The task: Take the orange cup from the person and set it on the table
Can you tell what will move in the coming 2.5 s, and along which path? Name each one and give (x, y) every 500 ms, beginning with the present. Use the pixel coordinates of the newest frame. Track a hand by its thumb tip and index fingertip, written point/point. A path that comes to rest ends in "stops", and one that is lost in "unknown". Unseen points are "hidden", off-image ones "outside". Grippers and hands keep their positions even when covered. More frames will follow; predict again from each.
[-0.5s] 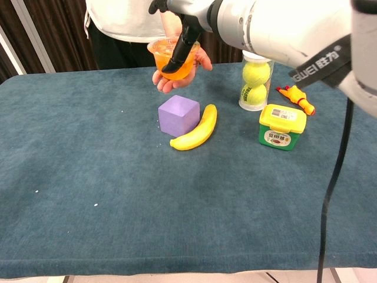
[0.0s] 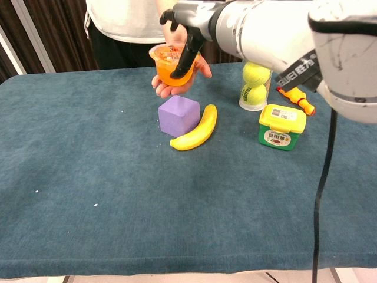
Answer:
orange jelly cup: (174, 64) (174, 67) (181, 39) (269, 79) (316, 162) (315, 177)
robot hand: (172, 75)/(163, 22) (168, 86)/(161, 48) (173, 58)/(167, 14) (264, 100)/(248, 54) (326, 186)/(293, 138) (345, 206)/(297, 146)
human hand: (210, 75)/(164, 96) (210, 78)/(163, 98) (213, 67)/(171, 79) (222, 71)/(186, 87) (223, 67)/(187, 83) (223, 66)/(187, 83)

